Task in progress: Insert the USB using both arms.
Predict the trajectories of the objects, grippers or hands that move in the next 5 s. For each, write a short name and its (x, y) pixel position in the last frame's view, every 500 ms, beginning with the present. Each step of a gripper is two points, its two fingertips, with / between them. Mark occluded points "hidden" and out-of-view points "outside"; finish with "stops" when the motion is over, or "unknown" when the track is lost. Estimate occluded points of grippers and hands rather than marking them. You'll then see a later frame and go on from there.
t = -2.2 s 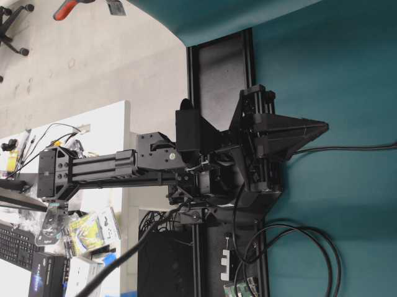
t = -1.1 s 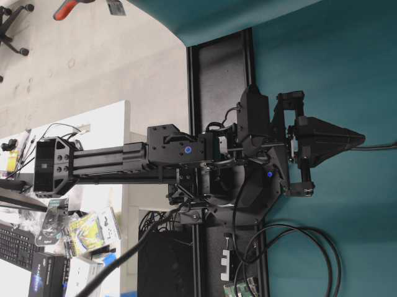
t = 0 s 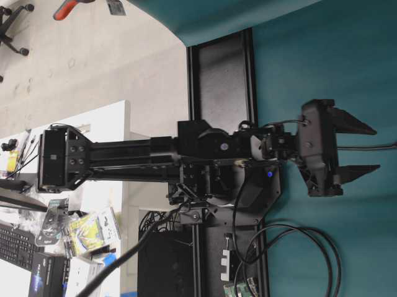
black robot gripper: (377, 132)/(380, 166) (382, 129)/(386, 159) (388, 126)/(392, 153) (389, 125)/(393, 152) (389, 126)/(393, 153) (389, 126)/(393, 153) (392, 127)/(395, 151) (395, 129)/(396, 150) (396, 132)/(396, 148) (396, 137)/(396, 146) (396, 139)/(396, 145)

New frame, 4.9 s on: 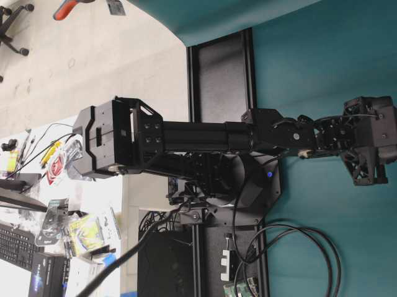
black USB cable: (285, 218) (285, 218) (285, 218) (285, 219) (285, 220) (286, 223) (288, 226) (291, 224) stops
black robot gripper: (396, 139)/(396, 145) (396, 139)/(396, 144) (396, 145)/(396, 149) (396, 140)/(396, 144) (396, 134)/(396, 138) (396, 135)/(396, 139) (396, 143)/(396, 146) (396, 135)/(396, 137) (396, 119)/(396, 122) outside outside

